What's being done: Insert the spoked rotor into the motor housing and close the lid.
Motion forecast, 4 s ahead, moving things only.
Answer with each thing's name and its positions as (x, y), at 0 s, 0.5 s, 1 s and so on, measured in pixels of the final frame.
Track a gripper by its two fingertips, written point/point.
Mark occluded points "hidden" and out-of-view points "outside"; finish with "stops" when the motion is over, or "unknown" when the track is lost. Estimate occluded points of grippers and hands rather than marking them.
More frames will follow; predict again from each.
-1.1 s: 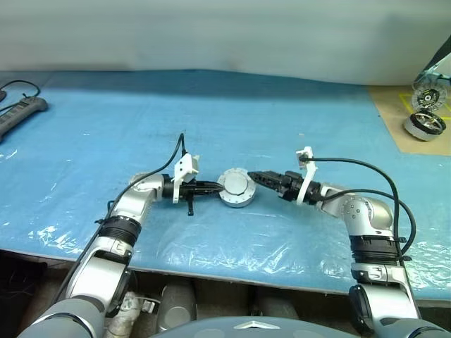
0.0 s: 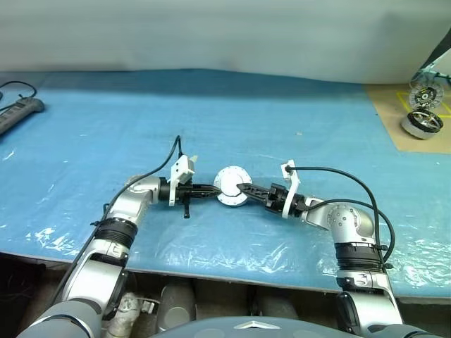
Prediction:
round silver motor housing: (233, 187) (233, 153) (231, 142) (225, 144) (226, 148) (221, 145) (191, 130) (181, 140) (177, 144)
left gripper: (222, 191)/(219, 195) (208, 156)/(203, 161) (211, 142)/(208, 151) (237, 139)/(230, 150) (234, 137)/(229, 149) (227, 132)/(223, 144) (194, 118)/(193, 131) (186, 128)/(186, 141) (167, 119)/(151, 125)
right gripper: (236, 185)/(240, 192) (242, 151)/(240, 163) (241, 138)/(238, 152) (235, 141)/(234, 155) (236, 143)/(235, 157) (237, 142)/(238, 155) (246, 141)/(249, 148) (245, 149)/(247, 154) (247, 154)/(264, 154)

